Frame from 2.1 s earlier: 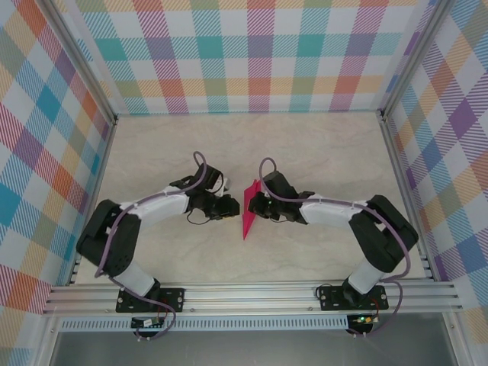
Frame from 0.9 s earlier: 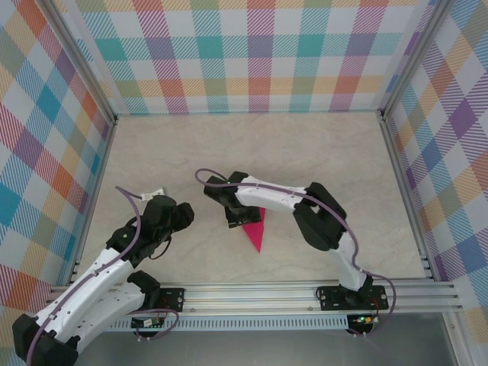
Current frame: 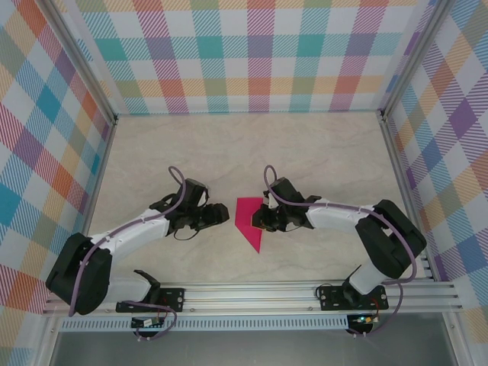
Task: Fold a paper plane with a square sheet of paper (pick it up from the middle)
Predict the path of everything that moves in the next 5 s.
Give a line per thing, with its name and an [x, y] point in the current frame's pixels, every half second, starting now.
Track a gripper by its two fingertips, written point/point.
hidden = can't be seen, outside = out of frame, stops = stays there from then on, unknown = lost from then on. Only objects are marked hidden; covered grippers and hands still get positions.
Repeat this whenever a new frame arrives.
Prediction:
robot's left gripper: [213, 221]/[226, 216] [225, 220]/[238, 215] [234, 223]/[246, 218] [240, 221]/[249, 217] [245, 217]/[252, 214] [247, 216]/[247, 216] stops
robot's right gripper: [252, 224]/[254, 225] [258, 228]/[260, 229] [257, 227]/[259, 229] [257, 227]/[259, 228] [257, 226]/[259, 228] [257, 223]/[261, 225] [269, 207]/[277, 209] [271, 225]/[285, 227] [248, 240]/[259, 235] [248, 238]/[257, 232] [253, 235]/[257, 232]

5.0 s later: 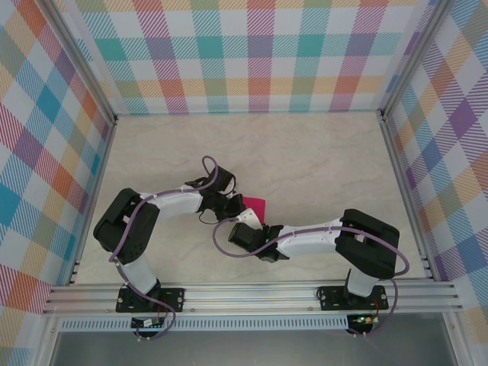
robot's left gripper: [246, 216]/[246, 216] [233, 213]/[244, 209] [222, 212]/[234, 207] [227, 210]/[235, 206] [236, 212]/[242, 209] [244, 213]/[250, 210] [251, 220]/[257, 217] [250, 220]/[256, 217] [249, 214]/[257, 211] [248, 217]/[256, 214] [253, 215]/[260, 212]

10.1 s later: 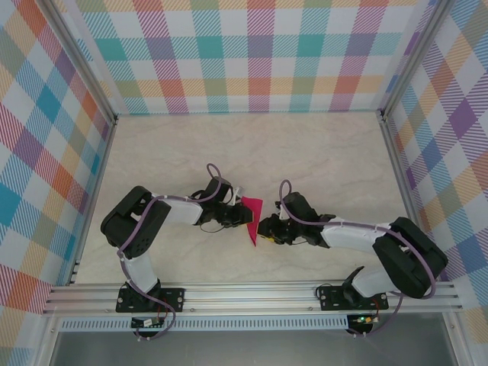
robot's right gripper: [257, 232]/[261, 235] [254, 235]/[258, 237] [254, 236]/[257, 237] [254, 238]/[256, 239] [251, 241]/[252, 242] [252, 238]/[255, 240] [248, 237]/[249, 237] [245, 241]/[245, 242] [243, 243]/[243, 243] [242, 244]/[243, 244] [239, 246]/[239, 246]

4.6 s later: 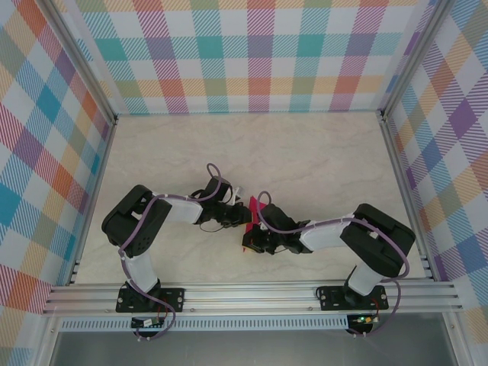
robot's right gripper: [242, 245]/[243, 245] [239, 246]/[239, 246] [246, 248]/[246, 248] [250, 240]/[252, 241] [249, 238]/[251, 239] [255, 242]/[256, 242] [258, 244]/[260, 244] [258, 244]/[260, 244] [253, 234]/[256, 235] [254, 239]/[256, 240] [256, 241]/[256, 241]

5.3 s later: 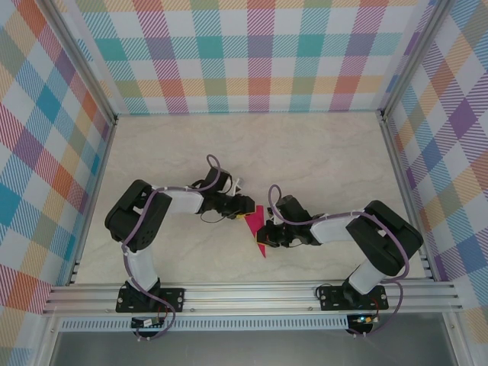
robot's left gripper: [249, 213]/[255, 210] [244, 203]/[250, 200] [244, 191]/[249, 190] [256, 217]/[259, 216] [257, 219]/[260, 218] [257, 219]/[260, 218] [257, 219]/[260, 218] [257, 219]/[260, 218] [257, 219]/[260, 218] [252, 214]/[260, 212] [250, 218]/[255, 217]
robot's right gripper: [256, 242]/[256, 242] [256, 243]/[257, 243] [254, 242]/[255, 243] [254, 241]/[255, 242] [253, 238]/[255, 239] [254, 250]/[256, 251] [258, 257]/[261, 258] [261, 249]/[264, 250] [256, 248]/[258, 249] stops

